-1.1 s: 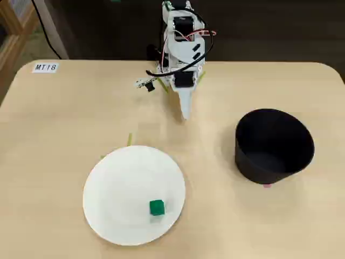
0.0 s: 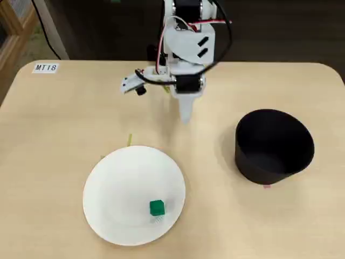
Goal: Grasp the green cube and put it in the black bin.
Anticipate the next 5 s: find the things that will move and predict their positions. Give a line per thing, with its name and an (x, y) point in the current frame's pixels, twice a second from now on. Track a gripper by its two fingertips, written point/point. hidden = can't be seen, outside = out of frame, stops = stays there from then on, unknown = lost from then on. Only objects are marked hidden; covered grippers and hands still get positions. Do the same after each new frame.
green cube: (157, 208) (157, 208) (157, 208) (157, 208) (157, 208) (157, 208) (157, 208) (156, 201) (160, 184) (257, 109) (274, 133)
white robot gripper: (185, 124)/(185, 120) (176, 161)/(176, 158) (160, 181)/(160, 176) (162, 201)/(161, 187) (164, 214)/(162, 195) (161, 217)/(160, 200) (156, 216)/(157, 204) (153, 212)/(155, 198) (157, 198)/(159, 183) (261, 119)/(255, 109) (280, 142)/(271, 133)

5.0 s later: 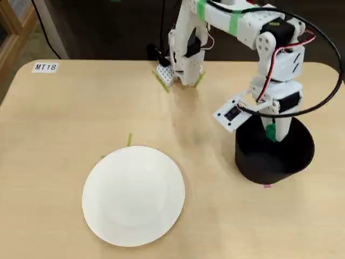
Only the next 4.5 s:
green cube: (274, 132) (274, 140) (263, 149) (251, 156) stops
white robot gripper: (280, 141)/(271, 132) (280, 149)/(270, 140) (250, 138)/(244, 132) (214, 124)/(213, 120) (189, 117)/(189, 115) (185, 120)/(185, 118) stops

